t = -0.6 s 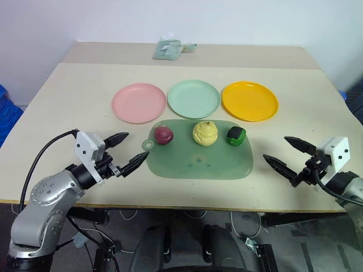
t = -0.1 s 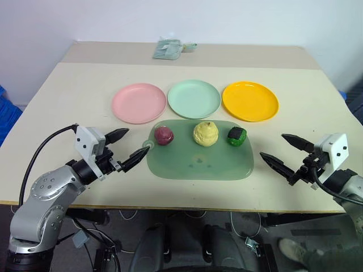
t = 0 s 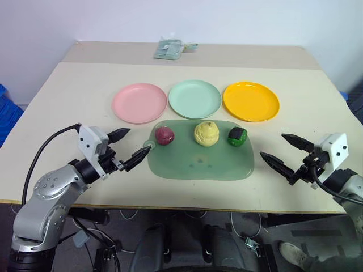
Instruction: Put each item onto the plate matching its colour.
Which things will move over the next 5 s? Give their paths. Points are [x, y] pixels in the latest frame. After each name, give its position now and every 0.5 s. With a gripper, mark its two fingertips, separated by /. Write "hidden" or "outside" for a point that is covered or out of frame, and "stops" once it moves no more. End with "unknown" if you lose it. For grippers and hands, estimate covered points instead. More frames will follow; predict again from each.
dark red round fruit: [164, 135] [164, 135] [164, 134] [161, 127] [141, 91] [142, 97] [144, 97] [145, 97] [144, 97] stops
pale yellow pear: [206, 134] [206, 134] [206, 134] [207, 134] [207, 134] [206, 134] [203, 133] [202, 132] [209, 118] [246, 90] [243, 93]
green fruit with black patch: [238, 137] [238, 137] [238, 137] [238, 137] [239, 137] [237, 136] [234, 135] hidden hidden [231, 134] [231, 134]
left gripper: [130, 129]/[151, 146] [140, 130]/[160, 143] [150, 130]/[167, 140] [154, 124]/[166, 129] [133, 93]/[147, 91] [135, 101]/[155, 103] [141, 121]/[157, 138] [144, 142]/[152, 173] [142, 143]/[153, 172] [142, 139]/[154, 169] [148, 137]/[160, 167]
right gripper: [281, 134]/[260, 152] [261, 131]/[244, 154] [246, 129]/[232, 157] [246, 131]/[232, 160] [244, 126]/[229, 154] [235, 119]/[220, 144] [219, 114]/[205, 137] [208, 117]/[196, 136] [212, 107]/[202, 120] [247, 83]/[235, 89] [250, 93]/[235, 103]

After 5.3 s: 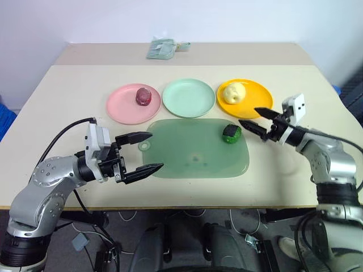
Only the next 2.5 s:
pale yellow pear: [234, 93] [243, 99] [252, 106] stops
green fruit with black patch: [232, 134] [225, 128] [219, 123] [209, 105] [204, 104] [202, 103]
left gripper: [153, 134]/[164, 164] [153, 135]/[164, 164] [154, 135]/[165, 164] [145, 131]/[160, 155] [135, 125]/[155, 144] [129, 121]/[152, 137]
right gripper: [254, 109]/[238, 120] [238, 114]/[224, 123] [221, 118]/[210, 126] [226, 106]/[212, 116] [240, 110]/[223, 124] [266, 118]/[246, 134]

